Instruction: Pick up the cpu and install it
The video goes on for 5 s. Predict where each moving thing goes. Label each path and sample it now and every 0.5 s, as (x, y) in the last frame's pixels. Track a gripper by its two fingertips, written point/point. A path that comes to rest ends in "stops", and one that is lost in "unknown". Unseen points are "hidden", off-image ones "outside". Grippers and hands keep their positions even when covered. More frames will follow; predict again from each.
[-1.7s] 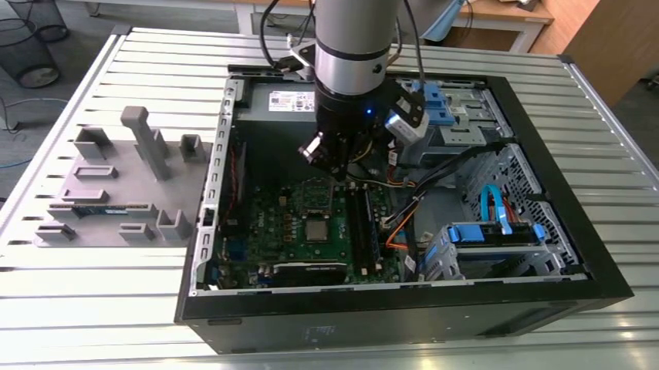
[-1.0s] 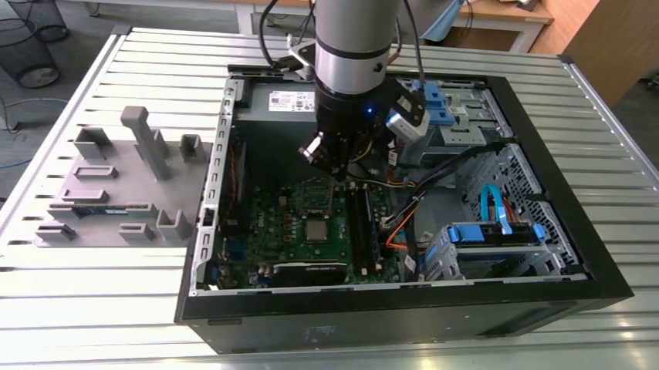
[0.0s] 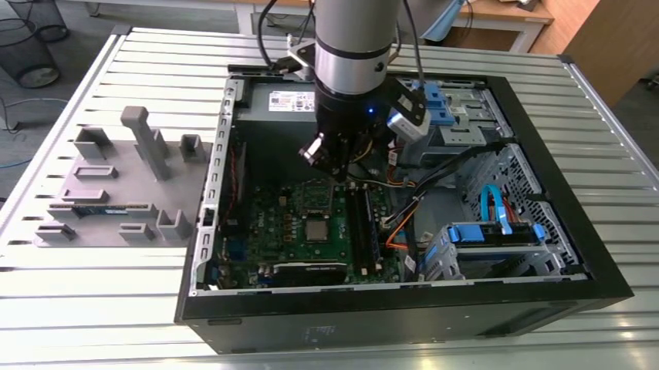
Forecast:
metal CPU socket load plate: (314, 195) (314, 195) (314, 195) (314, 195) (314, 195) (314, 195) (314, 196) (314, 197) (314, 200) (315, 212) (316, 230)
gripper: (342, 180)/(341, 180) (342, 180)/(341, 180) (342, 180)/(341, 180) (342, 179)/(341, 180) (342, 179)/(341, 179) (341, 179)/(341, 179) (341, 181)/(341, 181) (341, 183)/(341, 184) (341, 189)/(341, 189) (342, 196)/(341, 196) (342, 202)/(342, 202)

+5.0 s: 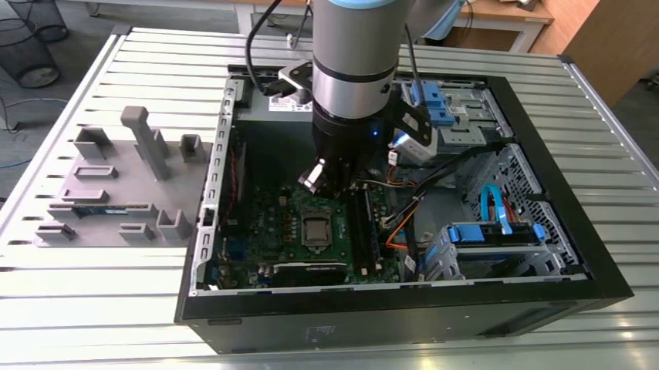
gripper: (342, 202)/(342, 202) (342, 202)/(342, 202) (337, 203)/(336, 203) (333, 203)/(333, 203) (333, 204)/(332, 205) (330, 208)/(329, 208) stops

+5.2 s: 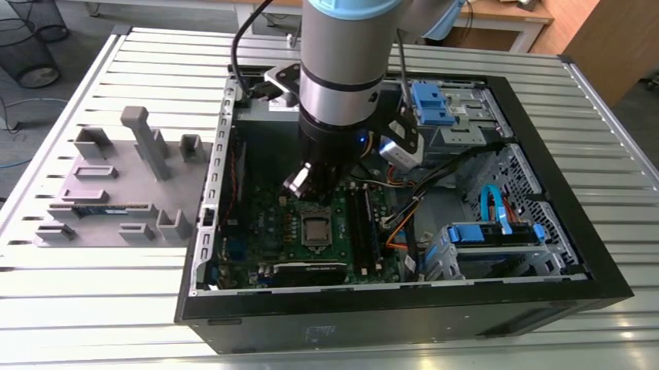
gripper: (327, 204)/(326, 204) (327, 199)/(327, 199) (331, 193)/(331, 194) (334, 190)/(334, 191) (335, 184)/(334, 184) (336, 179)/(336, 179) (340, 174)/(340, 174) stops

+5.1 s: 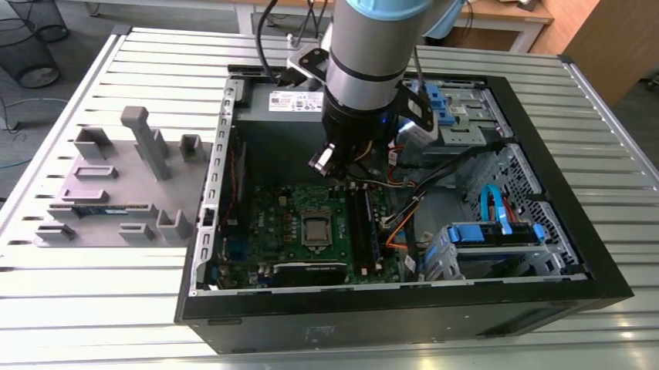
thin metal socket lever: (332, 196) (332, 197) (332, 197) (332, 198) (332, 200) (332, 202) (332, 205) (332, 210) (332, 213) stops
gripper: (342, 177)/(341, 177) (342, 178)/(341, 178) (341, 179)/(340, 179) (339, 183)/(339, 183) (339, 190)/(339, 190) (339, 197)/(339, 197) (339, 200)/(339, 200) (339, 210)/(339, 210) (339, 215)/(339, 215) (340, 218)/(339, 218) (340, 222)/(340, 222)

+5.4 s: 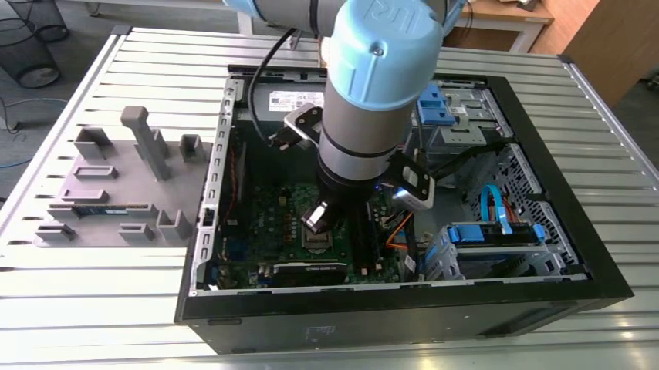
gripper: (340, 226)/(340, 226) (340, 230)/(340, 231) (340, 234)/(340, 234) (340, 236)/(340, 236) (340, 237)/(339, 238) (340, 238)/(339, 239) (340, 240)/(340, 241) stops

